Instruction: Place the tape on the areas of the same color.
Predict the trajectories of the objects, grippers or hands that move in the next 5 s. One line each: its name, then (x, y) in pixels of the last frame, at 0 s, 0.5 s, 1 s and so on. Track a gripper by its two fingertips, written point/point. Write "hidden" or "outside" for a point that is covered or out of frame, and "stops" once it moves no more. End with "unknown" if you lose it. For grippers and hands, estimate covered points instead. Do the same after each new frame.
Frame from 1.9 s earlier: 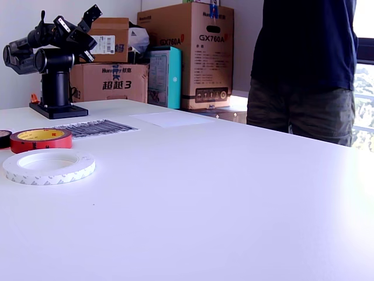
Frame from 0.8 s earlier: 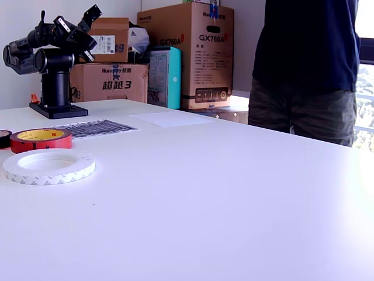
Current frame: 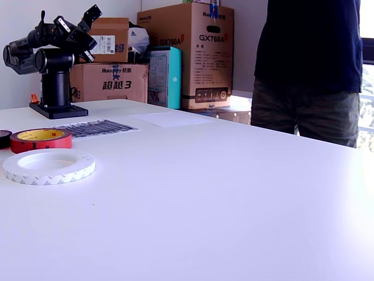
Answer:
black robot gripper: (91, 43)/(93, 46) (91, 43)/(93, 46) (91, 43)/(93, 46) (91, 43)/(93, 46) (91, 43)/(93, 46) outside outside outside (47, 22)/(56, 25) (25, 47)/(34, 49) (1, 56)/(8, 57)

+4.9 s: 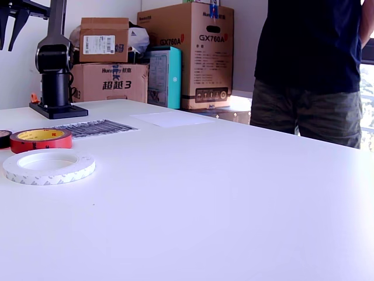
black tape roll: (1, 139) (1, 139) (1, 139) (1, 139) (1, 139) (1, 139) (1, 139) (1, 139) (1, 138) (0, 126) (25, 83)
black robot gripper: (1, 49)/(10, 51) (0, 81)/(2, 83) (0, 100)/(3, 101) (0, 111)/(8, 112) (1, 119)/(20, 119) (1, 125)/(20, 125) (0, 127)/(16, 127) (0, 135)/(18, 134) (3, 138)/(14, 137) (2, 127)/(7, 126) (33, 87)/(39, 87)

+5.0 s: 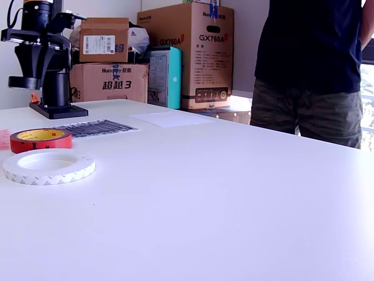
black tape roll: (25, 83) (78, 93) (84, 109) (90, 125) (89, 128) stops
black robot gripper: (33, 87)/(39, 87) (82, 97)/(87, 95) (86, 110)/(93, 108) (89, 123)/(98, 120) (98, 99)/(107, 100) (95, 57)/(108, 62) (56, 40)/(79, 49) (9, 90)/(42, 96) (35, 119)/(67, 122) (38, 121)/(69, 125) (51, 135)/(75, 137)

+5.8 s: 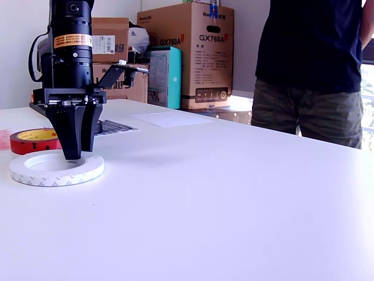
white tape roll: (57, 167) (53, 123) (96, 67) (170, 50) (163, 90) (160, 118) (166, 118) (172, 118) stops
black robot gripper: (73, 159)/(86, 156) (71, 121)/(85, 118) (108, 70)/(119, 68) (172, 54)/(172, 51) (162, 89)/(160, 87) (159, 114)/(156, 111) (165, 111)/(161, 109) (171, 108)/(165, 106) (167, 93)/(163, 93) (143, 36)/(152, 41) (25, 75)/(42, 80)

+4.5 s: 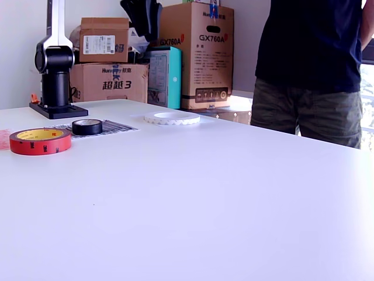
red tape roll: (40, 142) (40, 142) (40, 142) (40, 142) (40, 142) (40, 142) (40, 142) (40, 141) (37, 138) (35, 135) (19, 123)
black robot gripper: (143, 36)/(152, 41) (25, 75)/(42, 80) (5, 103)/(13, 104) (24, 106)/(40, 107) (29, 113)/(46, 113) (34, 120)/(51, 119) (39, 127)/(56, 125) (43, 133)/(59, 130) (46, 131)/(58, 129) (48, 129)/(56, 128) (30, 119)/(38, 118)

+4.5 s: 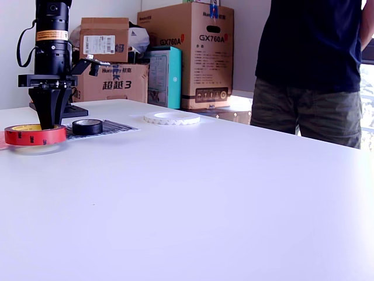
red tape roll: (35, 135) (19, 123) (2, 111) (0, 124) (0, 130) (0, 137) stops
black robot gripper: (48, 129)/(56, 128) (30, 119)/(38, 118) (11, 109)/(19, 108) (2, 120)/(10, 120) (3, 124)/(13, 122) (7, 114)/(23, 114) (42, 66)/(59, 74) (64, 36)/(81, 48) (68, 32)/(81, 42) (72, 29)/(81, 37) (74, 26)/(81, 33)

